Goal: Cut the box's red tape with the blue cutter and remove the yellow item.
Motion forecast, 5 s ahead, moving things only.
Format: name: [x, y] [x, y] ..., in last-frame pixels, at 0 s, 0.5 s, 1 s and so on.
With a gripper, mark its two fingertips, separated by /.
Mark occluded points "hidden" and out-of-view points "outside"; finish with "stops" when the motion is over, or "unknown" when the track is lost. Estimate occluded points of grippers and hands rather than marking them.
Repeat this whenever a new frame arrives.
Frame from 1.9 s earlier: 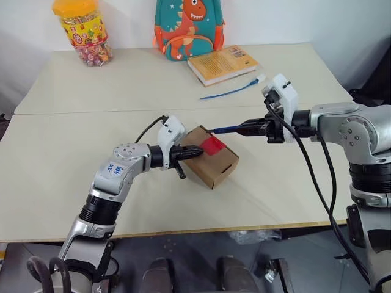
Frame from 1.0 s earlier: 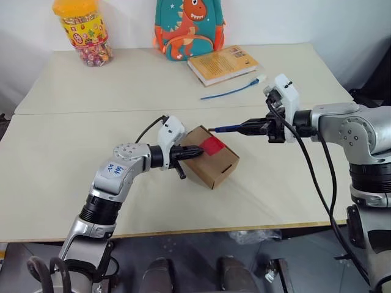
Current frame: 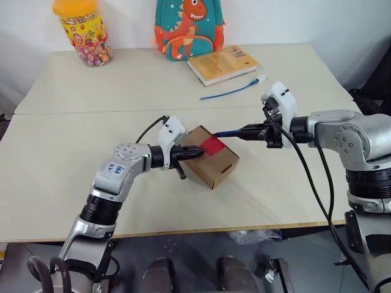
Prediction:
blue cutter: [238, 133] [236, 125] [237, 132] [238, 132] [240, 134] [246, 140] [269, 130] [293, 120] [304, 136] [297, 153] [296, 156]
left gripper: [205, 151]/[203, 149] [205, 151]/[203, 149] [205, 151]/[204, 149] [207, 153]/[206, 152] [209, 155]/[208, 153] [212, 156]/[211, 154] [210, 157]/[209, 155] [208, 158]/[207, 156] [183, 161]/[182, 160] [165, 168]/[164, 167] [186, 170]/[184, 169]
right gripper: [236, 135]/[239, 130] [235, 127]/[238, 122] [235, 134]/[239, 129] [236, 135]/[240, 129] [239, 138]/[243, 131] [247, 146]/[251, 139] [273, 138]/[276, 132] [298, 131]/[302, 126] [307, 141]/[313, 137] [289, 136]/[308, 123] [238, 145]/[243, 141]

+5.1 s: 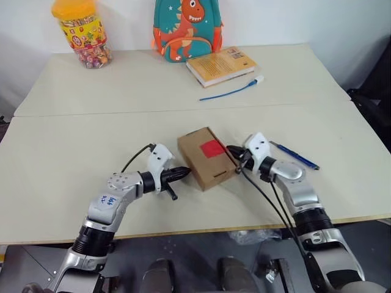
cardboard box with red tape: [208, 159] [206, 164] [202, 174] [204, 181] [209, 181] [208, 181] [209, 181] stops
blue cutter: [296, 156] [296, 156] [296, 156] [301, 160] [306, 162] [304, 161] [305, 161] [304, 161] [302, 161] [301, 160] [298, 160]
left gripper: [191, 170]/[190, 169] [188, 177]/[187, 176] [182, 186]/[181, 185] [172, 189]/[171, 188] [185, 176]/[183, 174] [205, 171]/[203, 169] [208, 173]/[207, 171] [208, 175]/[207, 173] stops
right gripper: [226, 148]/[227, 146] [224, 163]/[225, 161] [221, 175]/[221, 173] [226, 176]/[227, 174] [232, 168]/[233, 167] [228, 173]/[235, 167] [225, 176]/[240, 165] [225, 175]/[241, 163] [230, 183]/[243, 165] [225, 180]/[233, 169] [220, 175]/[221, 173]

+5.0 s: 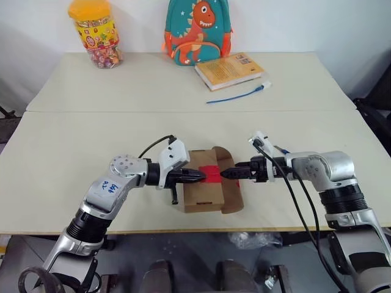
cardboard box with red tape: [212, 180] [210, 181] [210, 182] [237, 173] [251, 166] [254, 169] [253, 172] [252, 171] [255, 175] [252, 174] [255, 171]
blue cutter: [298, 160] [295, 160] [295, 161] [307, 162] stops
left gripper: [206, 177]/[205, 175] [205, 177]/[203, 175] [205, 179]/[203, 177] [229, 170]/[227, 168] [233, 170]/[232, 169] [229, 178]/[227, 177] [243, 175]/[241, 173] [242, 177]/[241, 175] [214, 193]/[213, 191] [201, 190]/[199, 188] [216, 178]/[215, 176]
right gripper: [220, 175]/[221, 173] [215, 176]/[216, 174] [216, 178]/[216, 175] [242, 165]/[243, 162] [252, 154]/[253, 151] [247, 154]/[249, 152] [242, 160]/[243, 157] [246, 156]/[247, 154] [267, 153]/[268, 151] [265, 157]/[266, 154] [262, 156]/[264, 154]

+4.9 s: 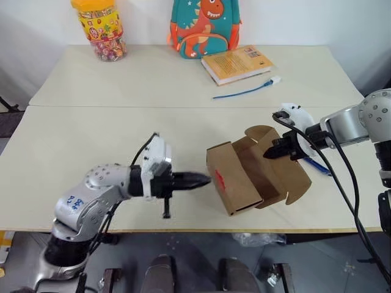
cardboard box with red tape: [255, 171] [254, 170] [252, 172] [249, 178] [241, 172] [237, 171] [242, 170] [243, 168] [246, 165] stops
yellow and white capsule toy: hidden hidden [227, 184] [223, 191] [207, 187] [207, 187] [212, 186] [214, 178] [198, 161] [103, 147] [92, 161]
left gripper: [211, 180]/[210, 178] [226, 172]/[224, 171] [209, 181]/[208, 180] [196, 192]/[194, 189] [162, 188]/[155, 176] [130, 197]/[118, 177] [196, 171]/[191, 148] [220, 184]/[217, 168] [203, 159]/[198, 148] [108, 144]/[97, 140] [103, 164]/[82, 154]
right gripper: [263, 156]/[264, 154] [262, 155]/[263, 152] [264, 156]/[266, 153] [260, 157]/[264, 152] [262, 154]/[274, 134] [284, 194]/[282, 155] [288, 206]/[293, 165] [284, 204]/[293, 163] [272, 195]/[282, 156] [235, 181]/[243, 143] [231, 181]/[238, 143]

